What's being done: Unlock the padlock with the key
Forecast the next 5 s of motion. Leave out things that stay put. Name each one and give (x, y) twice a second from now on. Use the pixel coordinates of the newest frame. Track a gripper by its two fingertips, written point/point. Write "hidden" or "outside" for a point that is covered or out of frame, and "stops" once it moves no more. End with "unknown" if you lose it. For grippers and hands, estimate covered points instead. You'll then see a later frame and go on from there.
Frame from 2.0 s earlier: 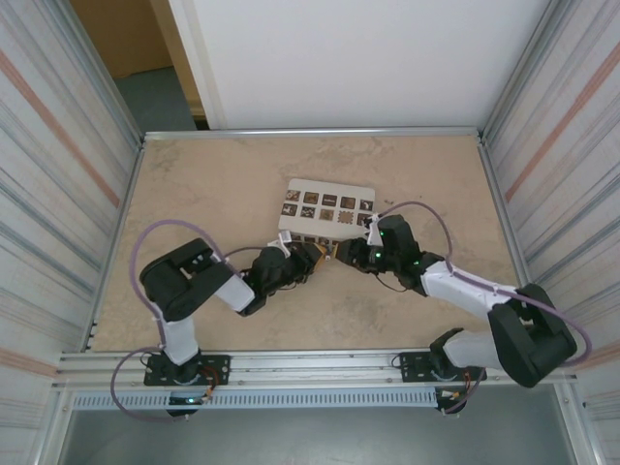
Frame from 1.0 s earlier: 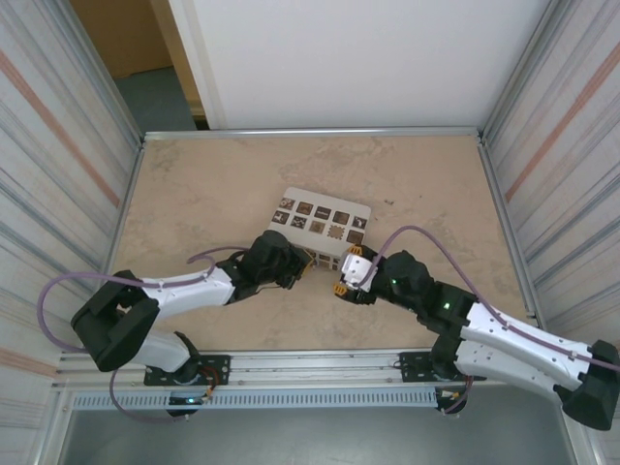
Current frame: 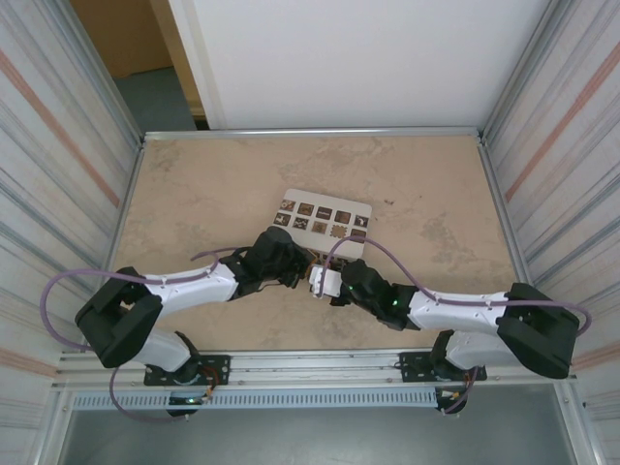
beige box with picture squares: (321, 228) (321, 228) (321, 227) (321, 227) (322, 224) (324, 223) (325, 222) (328, 222) (332, 223) stops
small blue padlock: (315, 261) (315, 260) (314, 258) (314, 257) (316, 254) (323, 255) (331, 255) (337, 256) (344, 257) stops
robot's left gripper: (315, 262)/(315, 261) (316, 263)/(316, 261) (316, 262)/(317, 260) (315, 262)/(316, 260) (316, 260)/(317, 258) (321, 259)/(322, 257) (327, 261)/(328, 259) (308, 264)/(316, 255) (288, 248)/(301, 243) (258, 245)/(279, 237) (244, 249)/(264, 238)
robot's right gripper: (321, 276)/(324, 265) (321, 269)/(324, 263) (321, 266)/(322, 264) (321, 265)/(321, 265) (321, 262)/(322, 262) (327, 261)/(327, 261) (333, 265)/(333, 264) (346, 264)/(346, 264) (350, 267)/(350, 267) (352, 270)/(352, 270) (354, 269)/(363, 270)

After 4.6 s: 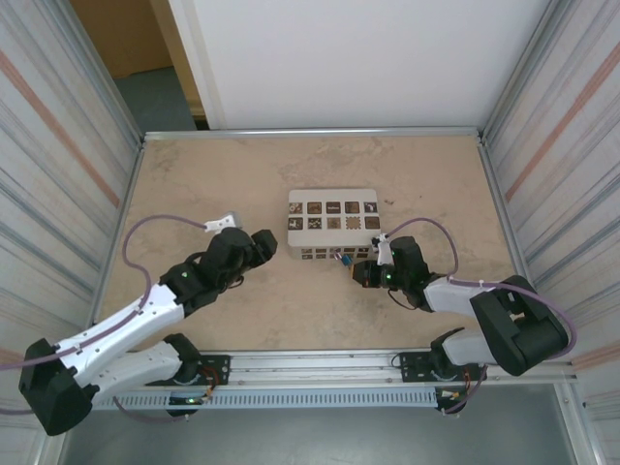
beige box with picture squares: (334, 223) (334, 223) (334, 223) (334, 222) (332, 219) (325, 216) stops
small blue padlock: (345, 259) (340, 260) (335, 262) (334, 262) (334, 258) (334, 253) (333, 250) stops
small silver key: (351, 265) (342, 268) (333, 270) (331, 270) (330, 266) (330, 261) stops
robot's left gripper: (251, 247)/(272, 238) (244, 249)/(264, 237) (264, 240)/(283, 229) (279, 230)/(298, 220) (284, 238)/(303, 230) (286, 247)/(305, 239) (279, 251)/(300, 243) (284, 231)/(296, 227) (296, 225)/(301, 223) stops
robot's right gripper: (351, 269)/(352, 270) (355, 265)/(365, 266) (348, 250)/(367, 254) (348, 248)/(369, 252) (348, 242)/(368, 246) (344, 230)/(363, 232) (344, 228)/(360, 227) (342, 240)/(353, 238) (332, 247)/(342, 245) (328, 243)/(338, 241) (325, 244)/(333, 242)

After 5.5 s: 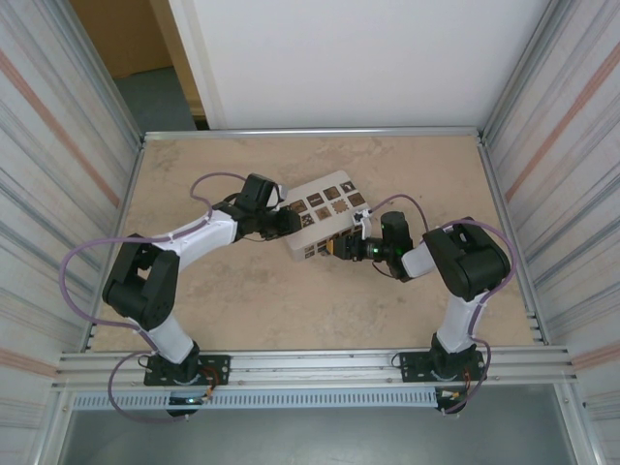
small blue padlock: (327, 249) (332, 250) (336, 251) (337, 249) (338, 244) (341, 237) (346, 230) (352, 226) (360, 227) (361, 244) (363, 262)
small silver key: (324, 254) (332, 259) (336, 259) (337, 257) (336, 252) (337, 245) (341, 237) (348, 233) (357, 234) (361, 252) (364, 271)
robot's left gripper: (298, 229)/(301, 228) (298, 229)/(301, 228) (297, 228)/(301, 228) (300, 228)/(303, 228) (304, 230)/(307, 229) (304, 231)/(306, 230) (303, 232)/(306, 231) (299, 235)/(308, 232) (282, 233)/(295, 228) (250, 246)/(265, 241) (231, 259)/(247, 253)
robot's right gripper: (327, 244)/(332, 243) (331, 244)/(334, 243) (335, 244)/(335, 244) (338, 242)/(338, 242) (342, 237)/(342, 237) (342, 229)/(342, 229) (350, 223)/(350, 223) (356, 218)/(356, 218) (363, 219)/(363, 219) (362, 234)/(362, 234) (369, 260)/(369, 260)

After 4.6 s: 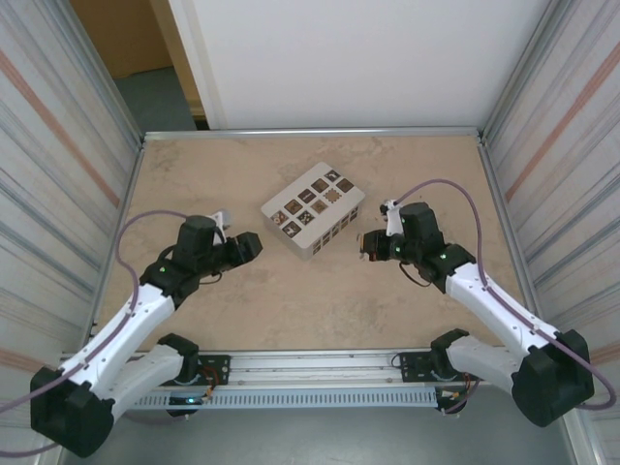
small blue padlock: (361, 247) (364, 266) (366, 285) (365, 300) (361, 308) (358, 312) stops
small silver key: (361, 256) (365, 275) (368, 294) (367, 308) (364, 317) (361, 321) stops
robot's left gripper: (245, 249)/(261, 243) (228, 261)/(245, 255) (218, 270)/(236, 264) (213, 278)/(232, 271) (213, 282)/(232, 275) (214, 283)/(233, 275) (214, 284)/(234, 276) (214, 284)/(234, 276) (212, 284)/(232, 276) (202, 276)/(228, 269) (186, 268)/(220, 259)
robot's right gripper: (363, 239)/(363, 239) (369, 265)/(370, 265) (368, 280)/(369, 280) (363, 291)/(363, 291) (357, 302)/(357, 302) (354, 305)/(354, 305) (352, 307)/(352, 307) (350, 307)/(351, 307) (348, 307)/(353, 306) (349, 297)/(358, 295) (367, 265)/(382, 264)

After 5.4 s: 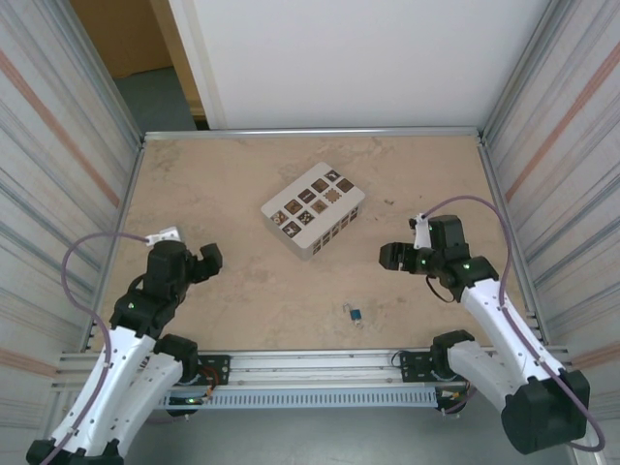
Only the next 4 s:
robot's left gripper: (177, 261)/(212, 250) (169, 250)/(204, 238) (166, 237)/(202, 229) (170, 232)/(207, 228) (175, 227)/(211, 225) (183, 220)/(218, 221) (188, 220)/(221, 222) stops
robot's right gripper: (382, 253)/(405, 255) (399, 241)/(430, 245) (414, 234)/(448, 237) (414, 220)/(448, 223) (413, 221)/(445, 223) (414, 209)/(445, 211) stops

